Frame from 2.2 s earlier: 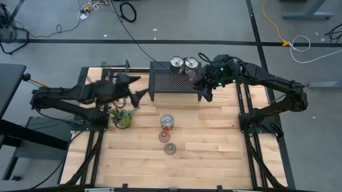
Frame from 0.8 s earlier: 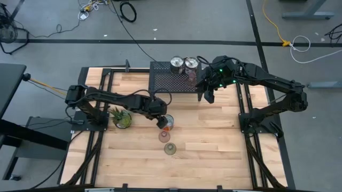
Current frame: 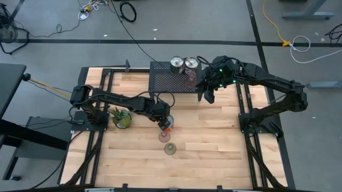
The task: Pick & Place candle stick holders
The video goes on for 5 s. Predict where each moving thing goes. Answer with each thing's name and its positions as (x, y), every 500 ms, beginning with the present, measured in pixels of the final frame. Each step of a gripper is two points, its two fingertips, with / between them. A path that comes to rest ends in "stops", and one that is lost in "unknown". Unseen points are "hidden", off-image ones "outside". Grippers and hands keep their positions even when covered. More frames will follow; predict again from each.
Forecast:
jar with silver lid and orange label: (167, 124) (165, 126) (165, 127) (161, 126) (153, 98) (156, 86) (158, 74) (160, 67) stops
pink glass candlestick holder: (164, 137) (160, 142) (157, 147) stops
robot's left gripper: (161, 117)/(166, 122) (162, 119)/(164, 121) (161, 120)/(161, 120) (159, 118)/(159, 118) (152, 90)/(152, 90) (146, 66)/(146, 66) (152, 62)/(152, 62) (154, 59)/(154, 59) (156, 60)/(156, 60) (156, 61)/(157, 61) (157, 59)/(159, 60)

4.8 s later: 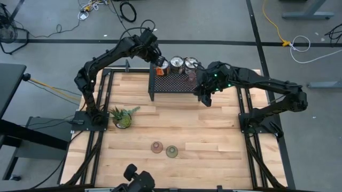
pink glass candlestick holder: (157, 147) (157, 147) (157, 147) (157, 147) (157, 147) (157, 147) (157, 147) (157, 147) (157, 147) (157, 143) (157, 123)
robot's left gripper: (157, 60)/(158, 60) (158, 56)/(160, 57) (159, 54)/(161, 56) (154, 97)/(154, 99) (148, 133)/(148, 136) (147, 144)/(146, 148) (150, 142)/(149, 150) (154, 140)/(154, 149) (162, 141)/(161, 150) (163, 144)/(162, 149) (163, 122)/(162, 127)
robot's right gripper: (193, 94)/(194, 91) (192, 93)/(193, 89) (191, 93)/(192, 90) (194, 92)/(194, 87) (196, 90)/(197, 86) (196, 86)/(197, 82) stops

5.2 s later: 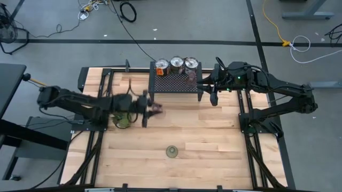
pink glass candlestick holder: (158, 111) (166, 91) (175, 85) (176, 82) stops
robot's left gripper: (163, 107)/(163, 111) (172, 87)/(172, 92) (179, 81)/(180, 85) (181, 77)/(182, 81) (182, 78)/(183, 82) (183, 78)/(184, 82) (182, 76)/(184, 81) (182, 74)/(185, 79) (181, 72)/(184, 77) (180, 71)/(184, 76) (180, 69)/(184, 76)

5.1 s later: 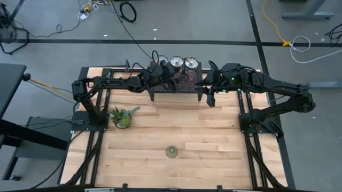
green glass candlestick holder: (172, 151) (172, 151) (172, 151) (172, 151) (172, 151) (172, 151) (171, 146) (170, 139) (169, 132) (161, 98) (161, 84)
robot's left gripper: (181, 68)/(185, 75) (188, 81)/(190, 89) (166, 125)/(165, 134) (162, 144)/(162, 154) (166, 146)/(166, 155) (171, 146)/(172, 155) (176, 146)/(176, 154) (177, 144)/(177, 149) (173, 127)/(174, 133) (165, 92)/(166, 97) (164, 79)/(166, 83)

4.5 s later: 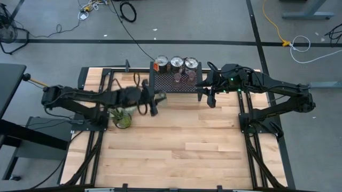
green glass candlestick holder: (161, 98) (161, 84) (162, 83) (163, 81) stops
robot's left gripper: (165, 92)/(166, 97) (164, 79)/(166, 83) (167, 77)/(168, 82) (165, 75)/(167, 79) (163, 72)/(167, 78) (158, 70)/(162, 78) (145, 97)/(143, 106) (138, 102)/(139, 109) (138, 108)/(139, 116) (138, 110)/(138, 118) (133, 105)/(132, 113)
robot's right gripper: (195, 90)/(195, 86) (194, 90)/(195, 86) (194, 90)/(195, 86) (193, 91)/(194, 87) (192, 92)/(193, 88) (191, 90)/(192, 86) (192, 103)/(192, 99) (205, 104)/(205, 101) (204, 106)/(205, 102) (206, 103)/(207, 100) (226, 95)/(226, 92)

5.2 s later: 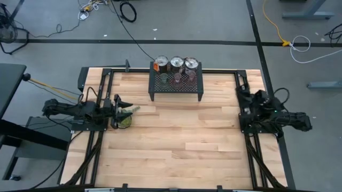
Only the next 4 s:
robot's left gripper: (133, 105)/(132, 113) (133, 105)/(132, 113) (133, 105)/(132, 113) (133, 104)/(132, 113) (134, 113)/(132, 122) stops
robot's right gripper: (235, 93)/(234, 89) (235, 93)/(235, 89) (217, 117)/(216, 113) (214, 109)/(214, 105) stops

